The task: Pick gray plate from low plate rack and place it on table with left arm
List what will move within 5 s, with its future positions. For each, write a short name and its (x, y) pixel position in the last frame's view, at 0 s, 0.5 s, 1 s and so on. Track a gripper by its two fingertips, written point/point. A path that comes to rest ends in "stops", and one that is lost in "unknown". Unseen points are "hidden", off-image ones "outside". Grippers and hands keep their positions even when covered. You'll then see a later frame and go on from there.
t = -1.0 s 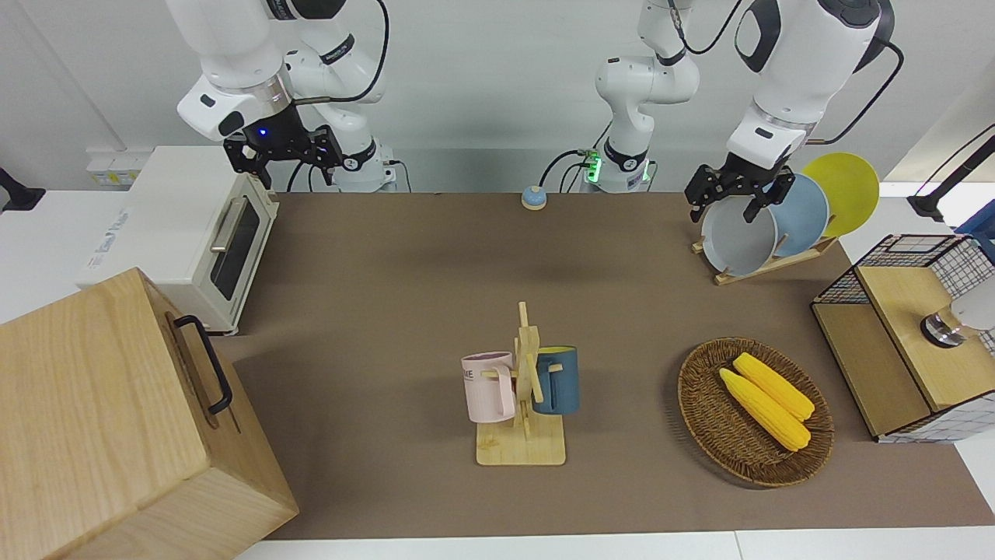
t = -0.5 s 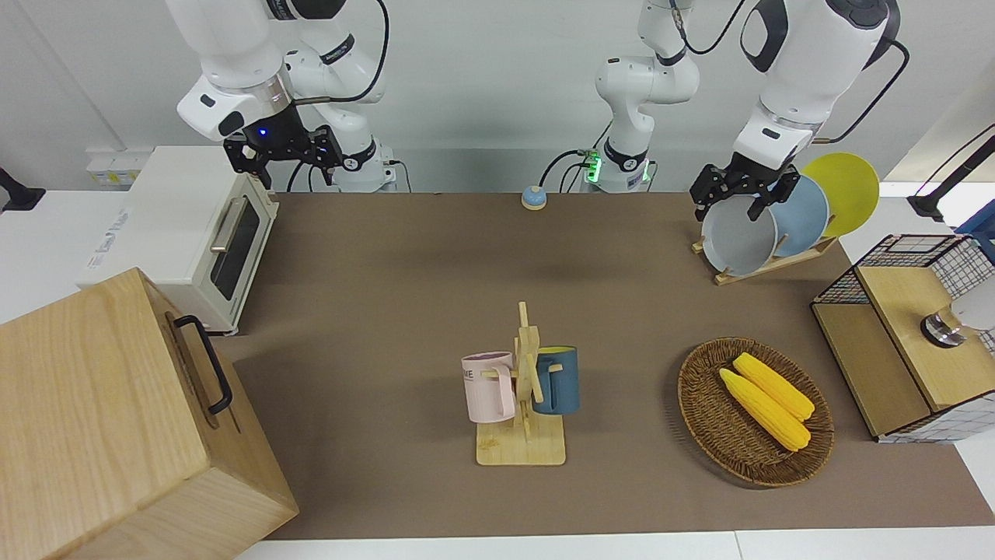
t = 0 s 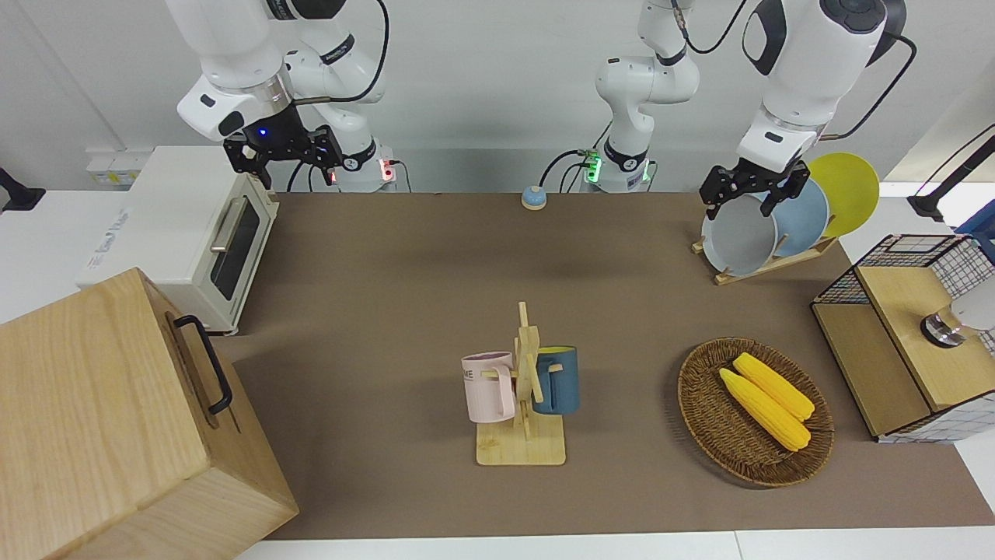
gray plate: (738, 235) (738, 235) (738, 235) (738, 235) (738, 235) (737, 235) (741, 234) (757, 226) (769, 210) (741, 207) (697, 224)
right gripper: (712, 218)/(765, 215) (751, 205)/(801, 194) (757, 204)/(801, 193) (741, 217)/(783, 207) (743, 219)/(773, 212) (750, 219)/(758, 216) (756, 216)/(761, 215) (773, 207)/(778, 205) (787, 188)/(791, 186) (759, 186)/(764, 185) (717, 206)/(720, 206)

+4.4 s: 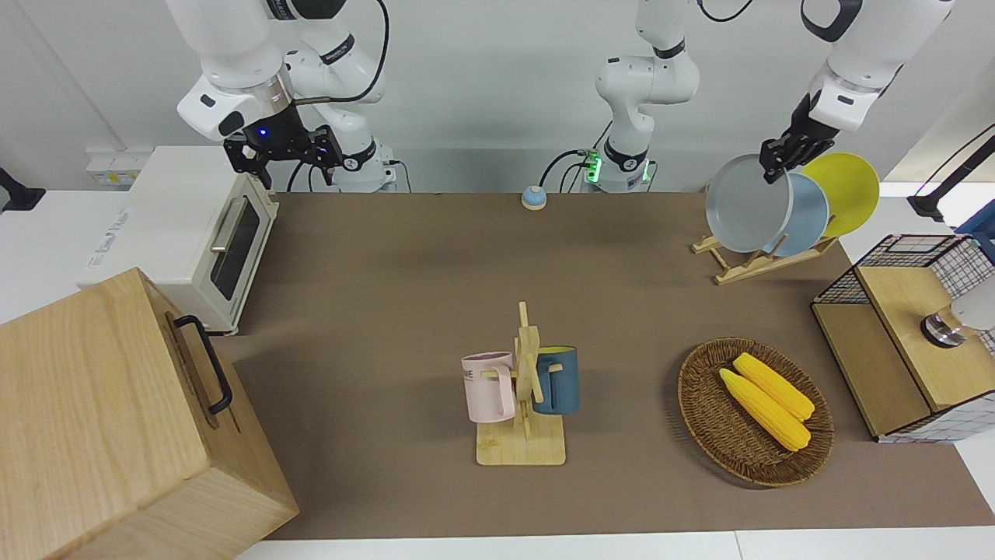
gray plate: (749, 204) (705, 220) (662, 237) (625, 252) (617, 260) (615, 265) (612, 274) stops
right gripper: (768, 182)/(773, 180) (725, 202)/(729, 202) (683, 222)/(685, 224) (646, 240)/(648, 243) (635, 248)/(637, 251) (626, 248)/(629, 253) (634, 252)/(643, 253) (670, 250)/(702, 248) (705, 233)/(755, 232) (717, 217)/(769, 216) (715, 212)/(768, 212)

